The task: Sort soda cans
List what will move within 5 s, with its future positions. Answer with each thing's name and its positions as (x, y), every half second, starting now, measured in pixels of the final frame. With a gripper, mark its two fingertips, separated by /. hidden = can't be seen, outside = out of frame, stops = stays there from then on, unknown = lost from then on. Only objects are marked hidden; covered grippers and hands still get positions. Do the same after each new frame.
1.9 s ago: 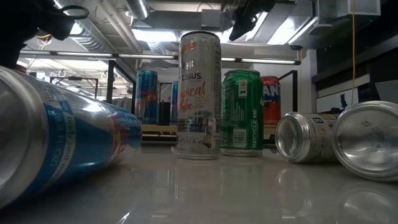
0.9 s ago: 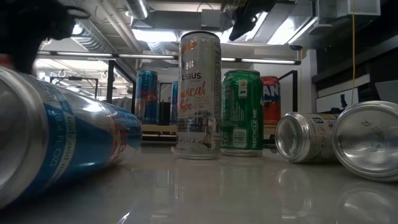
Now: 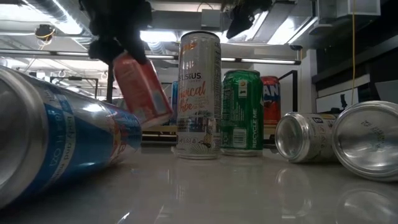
orange Fanta can: (142, 90) (140, 106) (144, 110) (144, 110) (145, 112) (139, 110) (106, 98) (100, 105) (97, 109) stops
robot's left gripper: (131, 79)/(142, 65) (134, 93)/(141, 83) (135, 97)/(142, 87) (134, 97)/(141, 87) (133, 98)/(139, 88) (128, 94)/(134, 84) (102, 85)/(105, 75) (99, 91)/(102, 83) (100, 92)/(104, 83) (102, 92)/(105, 82) (103, 74)/(107, 58)
robot's right gripper: (240, 13)/(228, 34) (227, 10)/(217, 30) (224, 10)/(216, 31) (224, 10)/(216, 31) (225, 11)/(216, 31) (225, 11)/(216, 31) (225, 11)/(216, 31) (225, 11)/(216, 31) (225, 11)/(216, 31) (221, 8)/(213, 28) (205, 16)/(198, 37)

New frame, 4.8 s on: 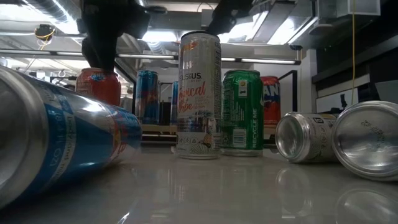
orange Fanta can: (98, 110) (98, 110) (98, 110) (99, 110) (101, 110) (102, 110) (104, 109) (104, 109) (106, 110) (109, 110) (111, 110)
robot's left gripper: (104, 84)/(109, 72) (81, 50)/(81, 20) (63, 62)/(58, 44) (52, 93)/(57, 88) (66, 94)/(76, 91) (83, 92)/(97, 89) (51, 97)/(60, 93) (66, 94)/(79, 86) (79, 93)/(95, 88) (69, 95)/(83, 93) (65, 95)/(81, 88)
robot's right gripper: (214, 11)/(205, 34) (189, 12)/(182, 34) (149, 39)/(153, 56) (133, 74)/(146, 80) (124, 77)/(138, 83) (114, 70)/(128, 77) (123, 63)/(136, 67) (129, 75)/(142, 74) (122, 72)/(133, 75) (123, 60)/(133, 66) (128, 64)/(139, 65)

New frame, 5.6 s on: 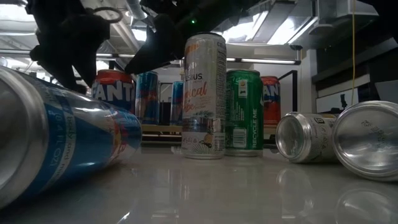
orange Fanta can: (113, 110) (113, 110) (113, 110) (113, 110) (112, 110) (112, 110) (111, 110) (121, 92) (162, 28) (217, 42) (236, 87)
robot's left gripper: (77, 94)/(95, 89) (67, 89)/(81, 84) (68, 87)/(82, 81) (70, 87)/(85, 80) (70, 87)/(85, 80) (70, 87)/(85, 80) (70, 87)/(85, 80) (70, 87)/(85, 80) (73, 86)/(88, 79) (78, 85)/(94, 78) (80, 84)/(96, 76)
robot's right gripper: (125, 67)/(135, 69) (110, 25)/(122, 46) (109, 40)/(123, 61) (105, 72)/(122, 84) (103, 76)/(120, 87) (102, 79)/(119, 90) (104, 79)/(115, 87) (112, 63)/(123, 74) outside/(162, 9) (217, 13)/(221, 23) (231, 57)/(234, 64)

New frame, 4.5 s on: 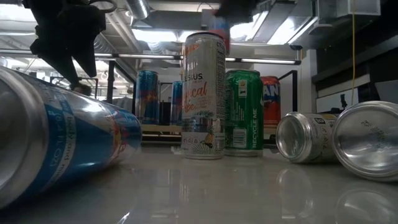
orange Fanta can: (217, 42) (236, 87) hidden hidden hidden hidden hidden hidden hidden hidden hidden
robot's right gripper: (217, 13)/(221, 23) (231, 57)/(234, 64) (233, 77)/(235, 82) (236, 87)/(238, 92) (236, 89)/(240, 93) (235, 86)/(239, 90) (228, 70)/(233, 76) (228, 81)/(235, 81) (235, 87)/(243, 86) (234, 82)/(242, 81) (238, 80)/(245, 77)

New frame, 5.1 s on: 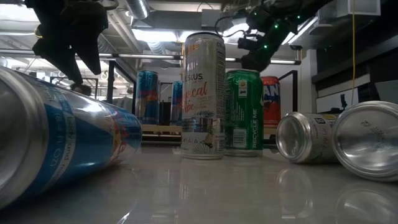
robot's left gripper: (82, 84)/(99, 75) (83, 84)/(99, 75) (83, 84)/(99, 75) (83, 84)/(99, 75) (83, 84)/(99, 75) (83, 84)/(99, 75) (84, 83)/(101, 74) (85, 83)/(102, 74) (87, 83)/(104, 73) stops
robot's right gripper: (239, 82)/(246, 79) (242, 90)/(248, 87) (240, 89)/(245, 87) (242, 90)/(248, 89) (247, 86)/(253, 86) (245, 79)/(251, 79) (251, 24)/(255, 34) outside/(310, 9) outside outside outside

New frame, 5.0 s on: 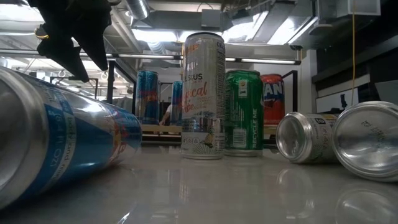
slim white and silver can: (317, 138) (317, 138) (317, 138) (317, 138) (317, 138) (317, 138) (317, 138) (317, 138) (312, 137) (300, 137) (297, 137)
white and silver can with yellow band: (384, 141) (384, 141) (384, 141) (384, 141) (387, 141) (387, 141) (387, 141) (385, 141) (371, 140) (340, 138) (333, 138)
robot's right gripper: outside outside outside outside outside outside outside outside outside outside outside/(375, 52)

